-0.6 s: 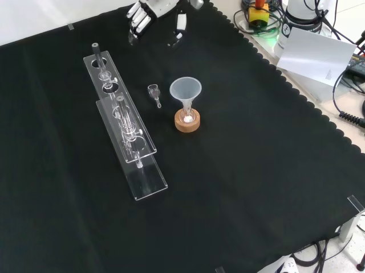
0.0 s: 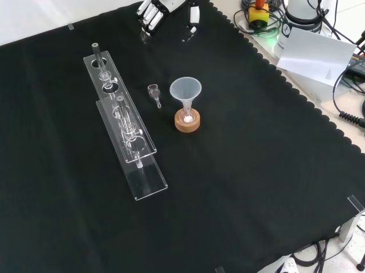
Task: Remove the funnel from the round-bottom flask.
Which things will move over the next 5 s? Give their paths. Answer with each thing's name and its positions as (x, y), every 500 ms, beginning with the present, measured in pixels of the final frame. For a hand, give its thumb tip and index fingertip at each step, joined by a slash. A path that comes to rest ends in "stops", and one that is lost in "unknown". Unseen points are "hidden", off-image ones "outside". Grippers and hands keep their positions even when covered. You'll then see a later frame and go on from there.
white five-fingered robot hand: (184, 40)/(145, 43) (193, 50)/(152, 56) (202, 59)/(159, 69) (209, 69)/(164, 82) (211, 76)/(166, 90) (210, 80)/(165, 95) (208, 83)/(163, 97) (208, 86)/(161, 101) (207, 89)/(161, 104) stops

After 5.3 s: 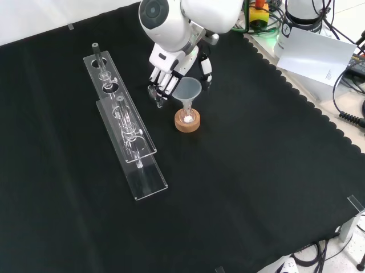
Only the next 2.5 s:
translucent plastic funnel: (186, 93) (185, 92) (185, 91) (185, 86) (185, 81) (184, 71)
white five-fingered robot hand: (206, 90)/(160, 106) (204, 89)/(163, 105) (203, 89)/(163, 103) (203, 85)/(163, 98) (203, 80)/(162, 91) (202, 71)/(162, 81)

